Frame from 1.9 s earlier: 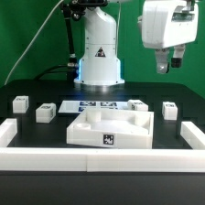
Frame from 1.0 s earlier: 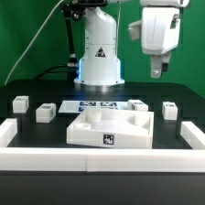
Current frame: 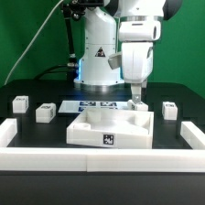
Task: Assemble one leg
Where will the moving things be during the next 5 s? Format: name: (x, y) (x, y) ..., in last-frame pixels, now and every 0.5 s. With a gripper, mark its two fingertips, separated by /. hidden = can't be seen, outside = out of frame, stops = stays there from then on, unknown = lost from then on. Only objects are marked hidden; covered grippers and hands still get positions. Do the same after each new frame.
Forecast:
white square tabletop: (112, 128) (112, 128) (112, 128) (108, 128) (106, 129) (112, 130) (122, 131) (138, 135) (145, 138) (150, 140) (150, 142)
gripper: (138, 101)/(142, 95) (125, 119)/(130, 112) (121, 125)/(127, 116) (124, 121)/(124, 120) (124, 121)/(124, 120) (119, 121)/(119, 120) (126, 122)/(126, 121) (136, 124)/(136, 123) (142, 128)/(142, 127) (144, 129)/(143, 128) (146, 133)/(140, 125)

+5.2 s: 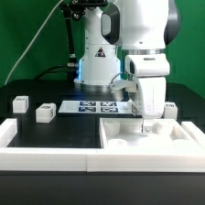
gripper: (146, 133)/(140, 124) (149, 103)/(146, 99) (149, 96)/(150, 93) (147, 99)/(165, 96) (151, 106)/(177, 103) (152, 107)/(181, 105) (156, 106)/(184, 105) (159, 104)/(186, 102) (155, 109)/(182, 108) (156, 113)/(182, 112) (162, 113)/(178, 113)

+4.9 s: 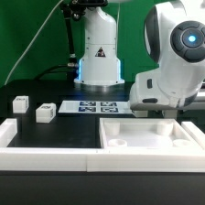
white table leg with tags: (170, 111) (169, 108) (167, 93) (163, 86) (162, 79) (159, 83) (159, 86) (168, 93) (177, 98) (186, 103) (188, 110)
gripper: (159, 114)/(181, 113) (164, 113)/(176, 113) (162, 85)/(174, 83) (162, 89)/(175, 87) (157, 73)/(171, 70) (152, 76)/(165, 74) (154, 73)/(168, 73) (165, 80)/(180, 79) (182, 84)/(197, 83) (184, 88)/(200, 87) (179, 101)/(195, 99)

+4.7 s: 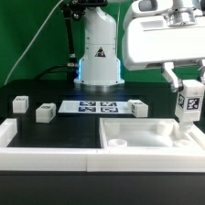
white table leg with tags: (189, 104) (186, 115) (184, 125) (183, 125) (183, 125) (183, 125) (183, 125) (183, 125) (183, 125) (183, 125) (185, 125)
gripper: (182, 91)/(198, 89) (179, 103)/(196, 101) (176, 111)/(192, 110) (169, 113)/(199, 111) (165, 113)/(202, 111) (169, 106)/outside (169, 113)/outside (171, 113)/outside (167, 114)/outside (170, 113)/(202, 109) (178, 112)/(195, 110)

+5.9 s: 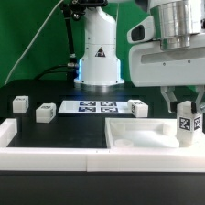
gripper: (179, 113)/(195, 114) (178, 112)/(191, 114) (172, 110)/outside (170, 114)/outside (173, 120)/outside (183, 120)/(200, 119) (184, 117)/(203, 119) (183, 118)/(198, 122) (181, 117)/(200, 124) (174, 116)/outside (175, 117)/outside

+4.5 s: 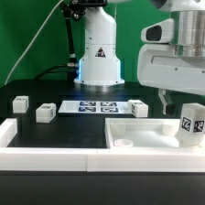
gripper: (174, 116)/outside (175, 117)/outside (176, 119)/outside (186, 120)/(203, 120) (183, 120)/(201, 122) (184, 119)/(196, 123) (185, 118)/(194, 124) (175, 116)/outside (170, 118)/outside (174, 118)/outside (184, 119)/(201, 120)

